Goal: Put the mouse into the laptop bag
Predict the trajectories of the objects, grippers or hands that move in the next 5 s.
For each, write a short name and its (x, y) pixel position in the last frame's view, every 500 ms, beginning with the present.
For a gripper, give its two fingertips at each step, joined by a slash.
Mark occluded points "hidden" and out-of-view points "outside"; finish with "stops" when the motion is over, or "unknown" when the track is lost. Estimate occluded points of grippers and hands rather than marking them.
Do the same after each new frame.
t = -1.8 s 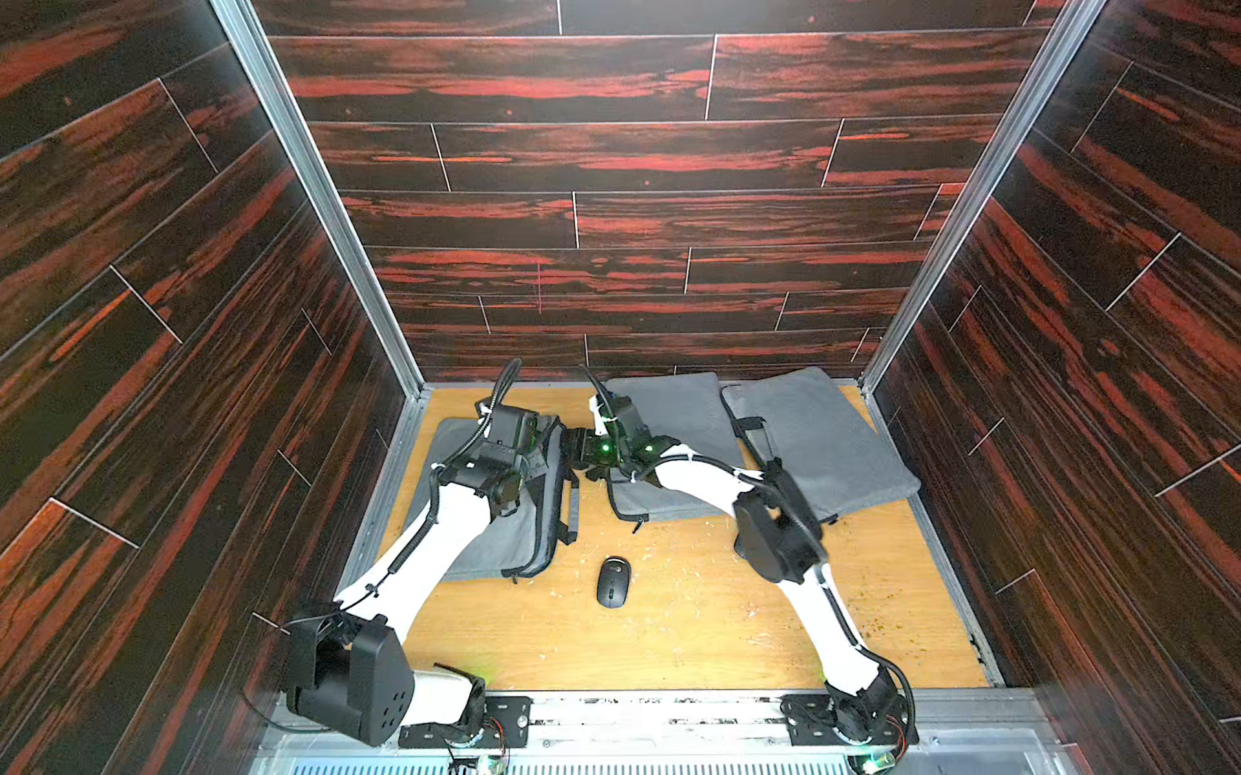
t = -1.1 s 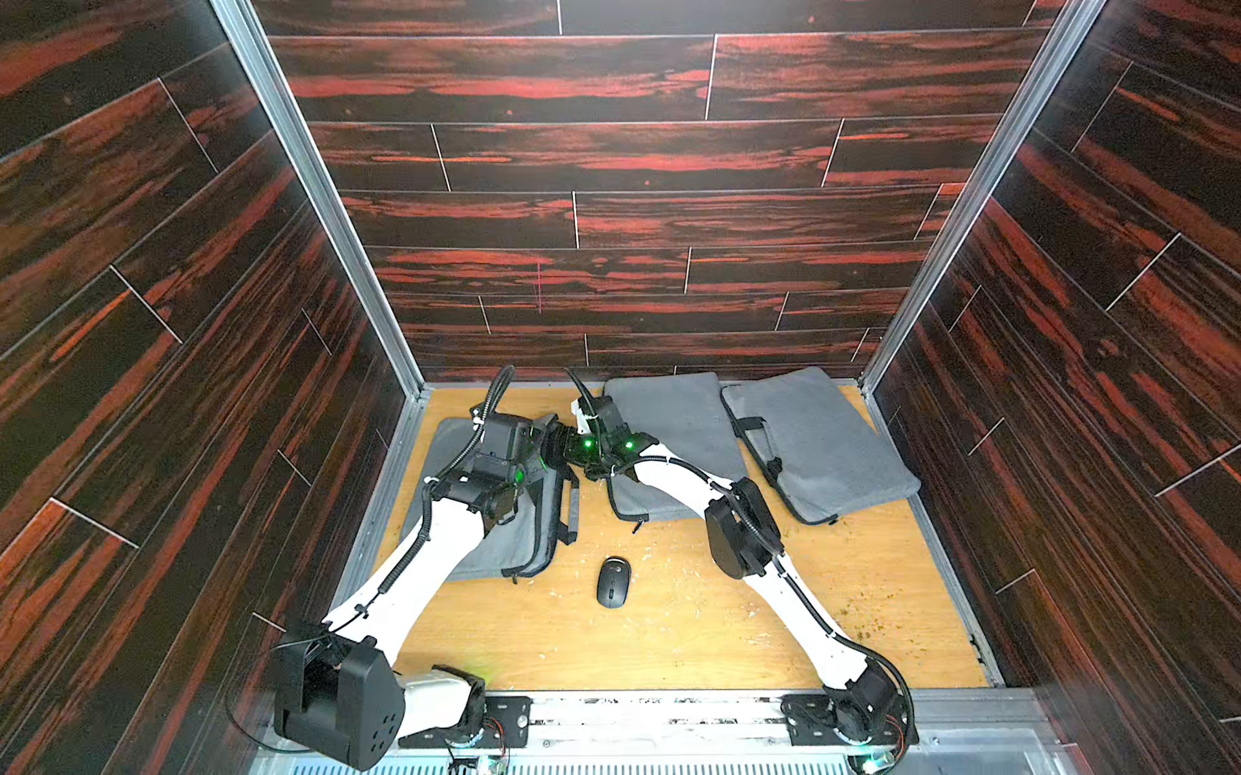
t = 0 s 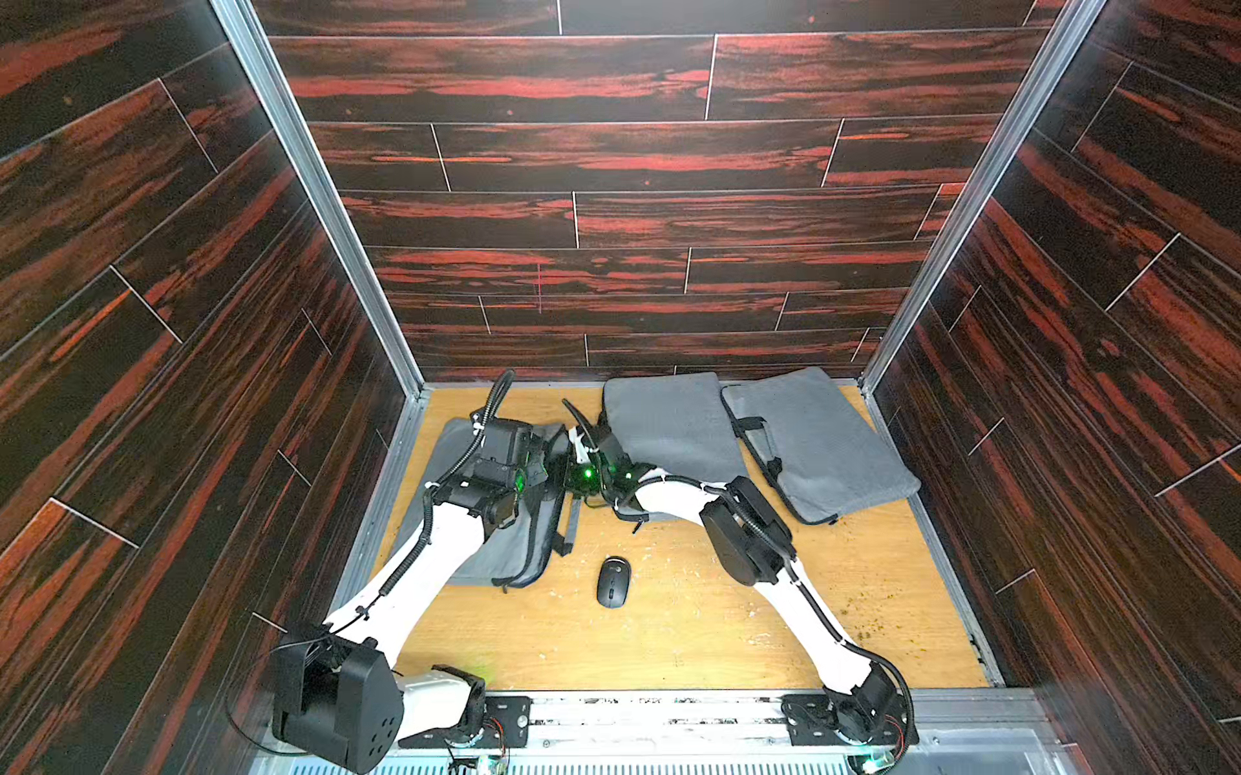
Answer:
robot's left gripper: (519, 462)/(521, 461) (518, 465)/(520, 464) (518, 465)/(520, 464) (517, 467)/(519, 466) (517, 468)/(518, 467) (516, 472)/(518, 471) (494, 528)/(535, 501) (458, 575)/(493, 537) (433, 602)/(468, 559) (432, 619)/(466, 575) (421, 620)/(457, 575)
robot's right gripper: (541, 473)/(557, 479) (554, 504)/(566, 507) (530, 493)/(535, 494) (538, 508)/(543, 509) (540, 490)/(544, 491) (544, 496)/(554, 498) (583, 527)/(602, 529) (533, 544)/(559, 540) (533, 544)/(543, 543) (542, 519)/(544, 519) (536, 550)/(565, 541)

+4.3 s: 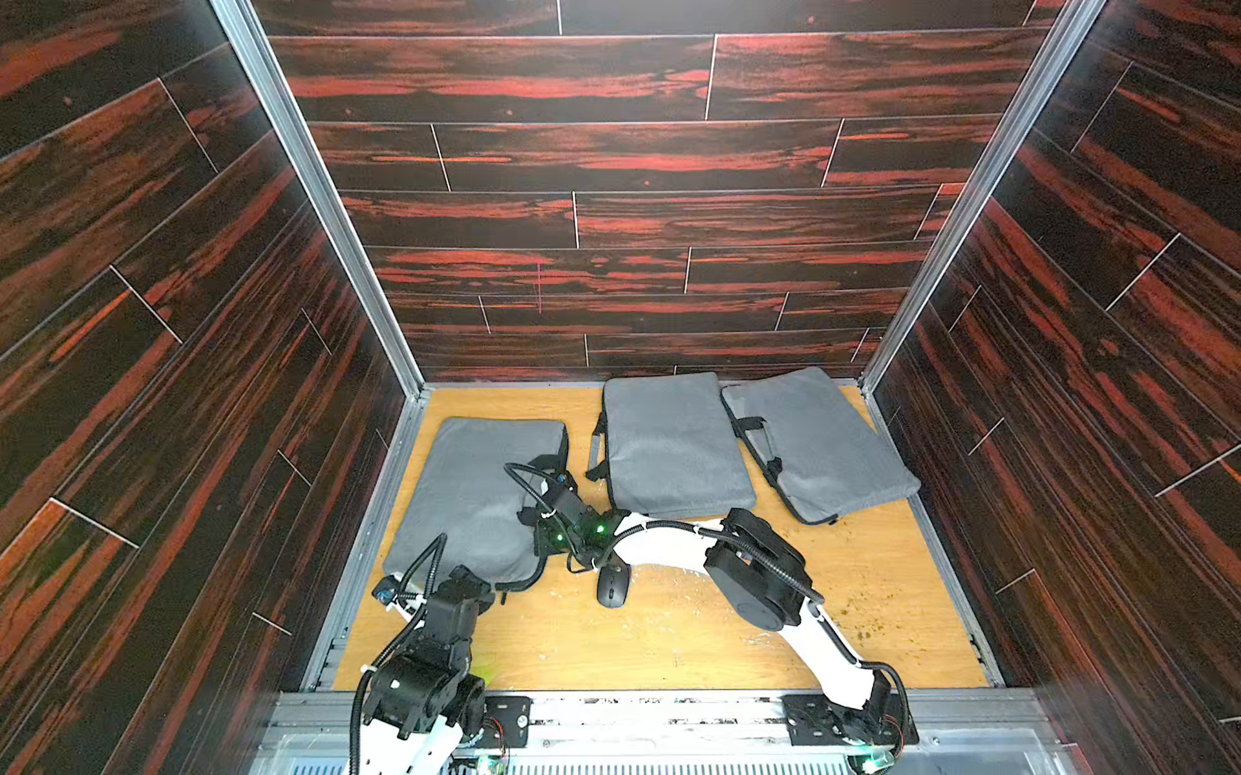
robot's left gripper: (430, 614)/(464, 570) (431, 622)/(465, 578) (404, 618)/(441, 571) (399, 625)/(430, 573) (411, 618)/(440, 568) (412, 618)/(441, 568) (412, 618)/(441, 568) (413, 617)/(441, 567) (416, 616)/(445, 567) (458, 611)/(480, 566) (476, 597)/(494, 555)
robot's right gripper: (540, 533)/(541, 532) (539, 517)/(559, 514) (506, 597)/(537, 585) (507, 580)/(538, 576) (505, 562)/(535, 560) (526, 568)/(549, 565) (520, 574)/(535, 571) (523, 570)/(532, 568) (525, 568)/(526, 568) (531, 583)/(532, 583) (520, 599)/(521, 599)

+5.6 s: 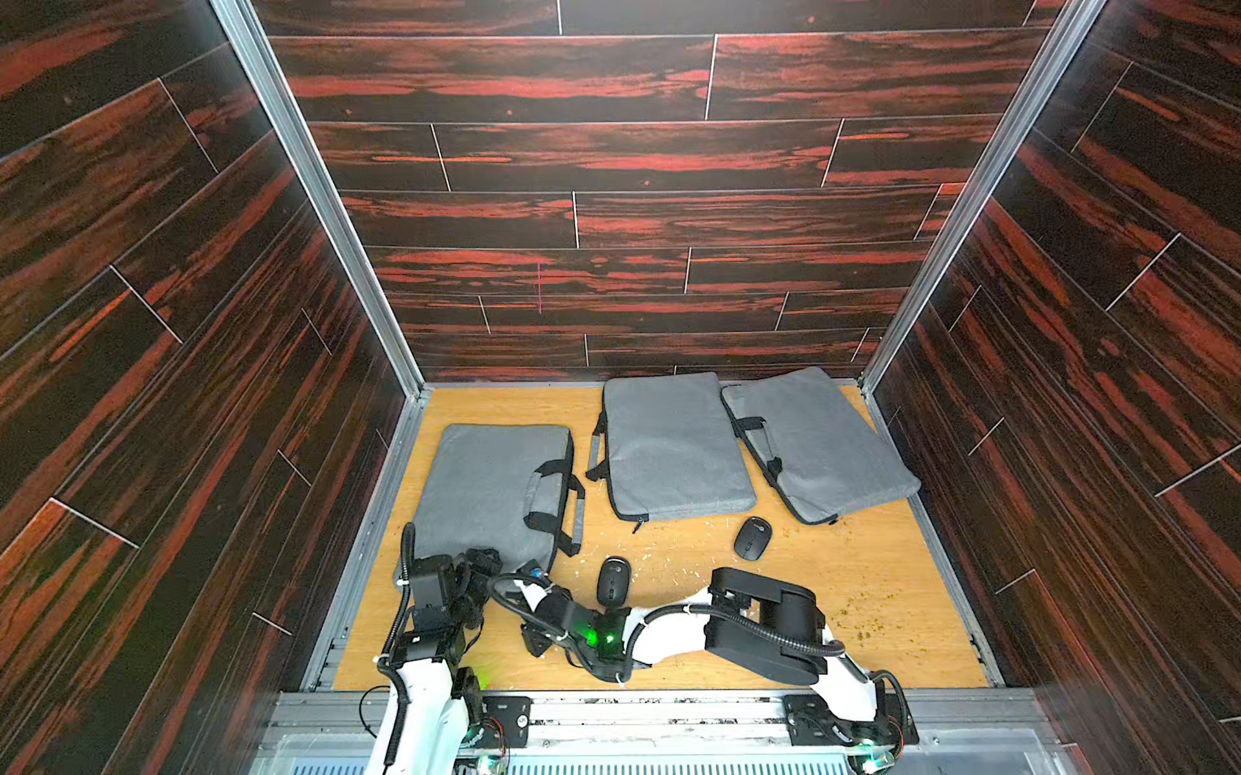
grey laptop bag with black handles: (493, 506) (496, 506) (496, 506) (495, 506) (493, 507) (487, 502) (480, 497) (477, 501) (472, 507) (468, 512) (465, 517)
robot's left gripper: (482, 592)/(497, 554) (475, 596)/(493, 552) (481, 602)/(498, 558) (491, 589)/(500, 565) (488, 582)/(489, 578) (481, 575)/(483, 572) (474, 597)/(493, 554) (491, 601)/(500, 566) (492, 581)/(493, 578) (485, 584)/(486, 581) (479, 587)/(480, 584)
robot's right gripper: (517, 609)/(517, 608) (513, 606)/(514, 605) (507, 602)/(509, 601) (511, 608)/(512, 607) (529, 609)/(530, 608) (538, 588)/(539, 587) (508, 568)/(509, 568) (504, 580)/(505, 579) (517, 581)/(518, 580) (548, 532)/(549, 532) (563, 490)/(564, 489)

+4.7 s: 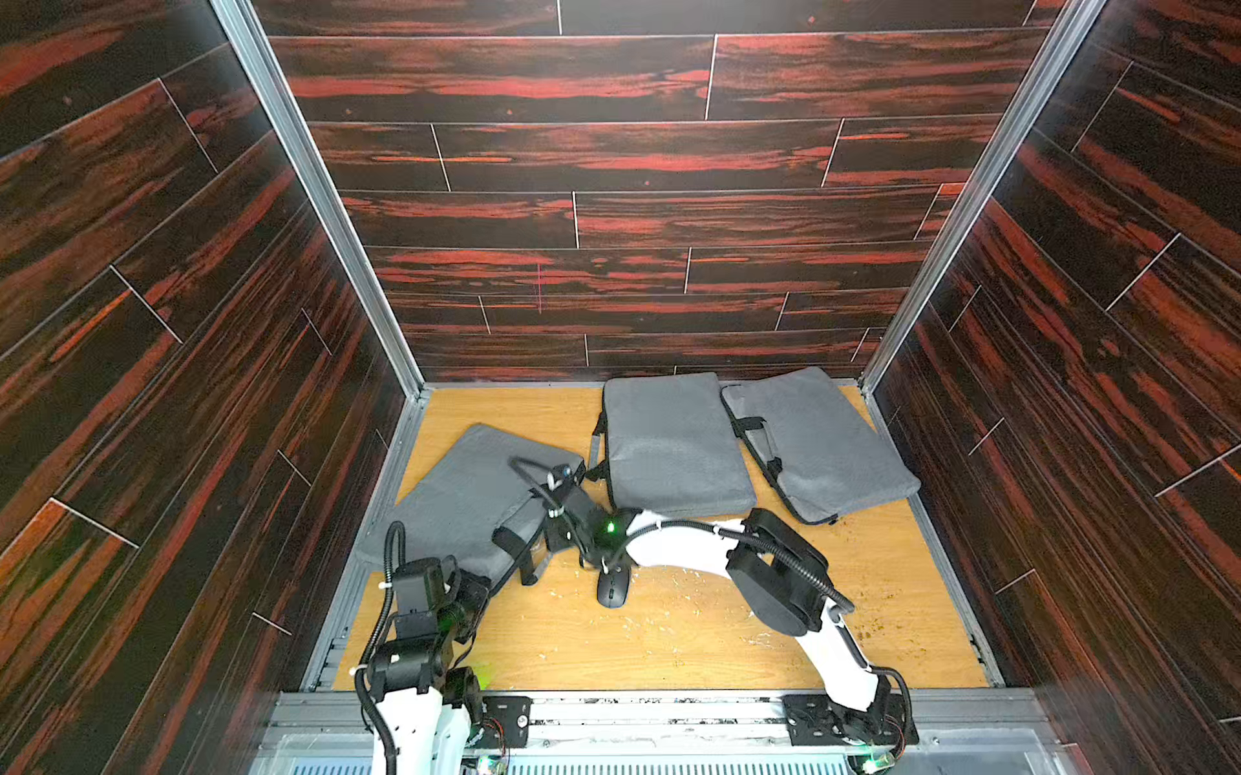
grey laptop bag with black handles: (467, 513) (463, 519) (471, 512) (493, 498) (514, 485) (520, 474) (504, 472) (498, 478) stops
robot's left gripper: (485, 585)/(487, 582) (476, 591)/(477, 587) (471, 584)/(472, 581) (464, 560)/(465, 557) (447, 515)/(453, 507) (437, 517)/(458, 472) (505, 541)/(526, 497) (535, 552)/(550, 511) (529, 562)/(542, 518) (531, 578)/(539, 539) (543, 547)/(544, 545)
robot's right gripper: (555, 519)/(556, 519) (574, 475)/(575, 474) (604, 467)/(606, 467) (626, 464)/(627, 464) (614, 510)/(615, 510) (580, 513)/(581, 513) (560, 525)/(561, 525) (551, 561)/(552, 560) (553, 559)/(554, 558) (544, 557)/(546, 557) (553, 568)/(554, 567)

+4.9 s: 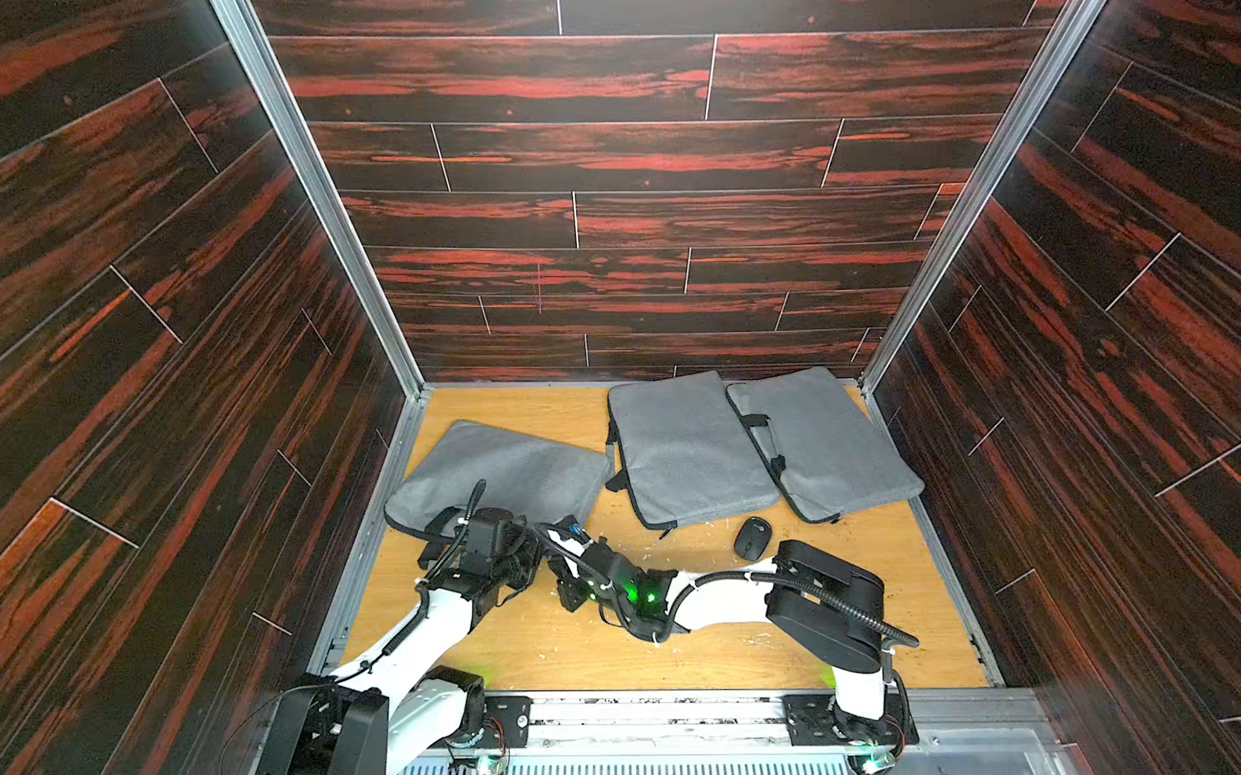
robot's left gripper: (543, 544)/(544, 543) (542, 550)/(543, 547) (537, 548)/(538, 545) (534, 557)/(535, 555) (476, 594)/(507, 557) (456, 583)/(486, 545) (464, 558)/(495, 528) (435, 526)/(470, 495) (408, 502)/(440, 466) (419, 498)/(452, 461) (427, 501)/(460, 464)
robot's right gripper: (549, 564)/(550, 563) (578, 562)/(579, 561) (573, 553)/(574, 552) (598, 544)/(621, 536) (573, 462)/(604, 455) (560, 470)/(588, 462) (577, 504)/(597, 498) (567, 536)/(589, 528) (549, 537)/(575, 524) (575, 487)/(603, 478) (600, 333)/(632, 326)

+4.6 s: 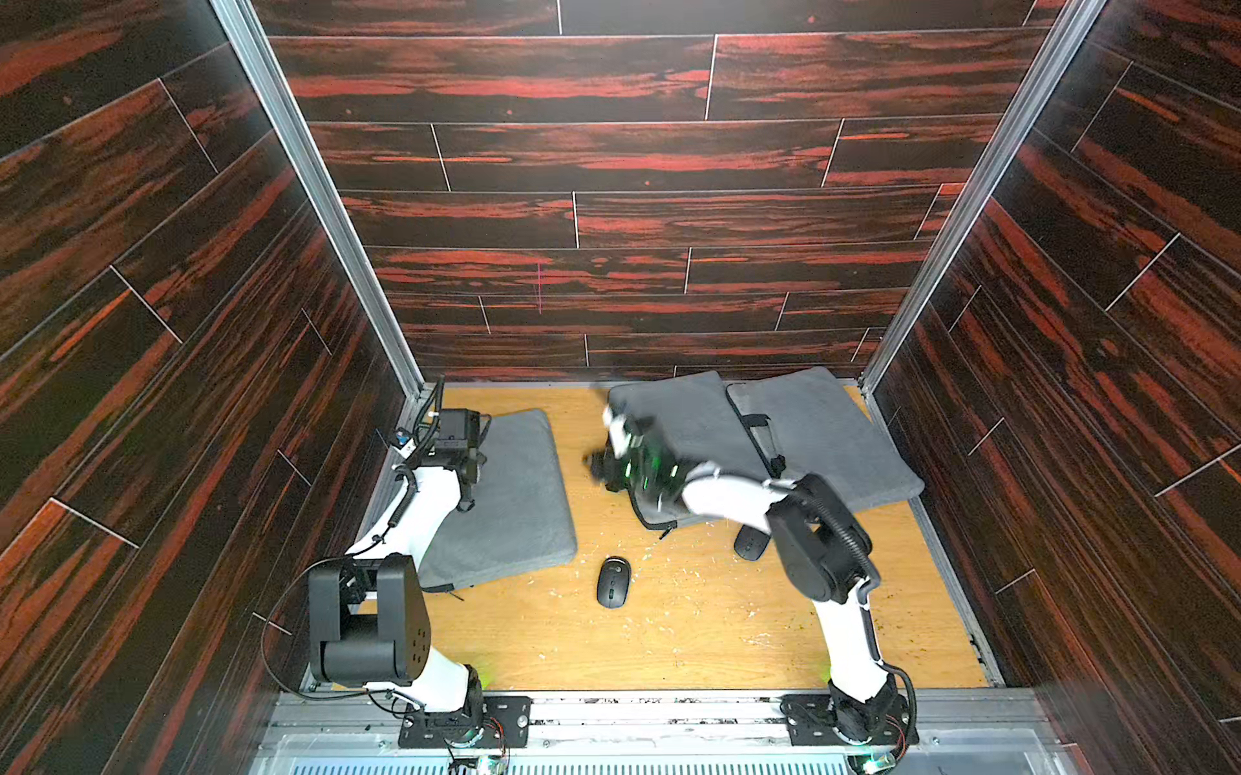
robot's left gripper: (424, 499)/(457, 462) (427, 500)/(460, 463) (427, 499)/(460, 460) (433, 492)/(466, 454) (436, 496)/(469, 458) (443, 500)/(476, 461) (516, 483)/(551, 453) (572, 473)/(605, 447) (599, 477)/(635, 459) (601, 478)/(638, 464) (608, 481)/(644, 467)
robot's right gripper: (584, 457)/(613, 450) (594, 343)/(630, 334) (598, 363)/(633, 347) (592, 395)/(613, 367) (602, 417)/(617, 396) (634, 423)/(652, 406) (666, 394)/(707, 381) (660, 524)/(690, 519) (669, 544)/(698, 543) (669, 539)/(686, 538) (675, 538)/(676, 538)

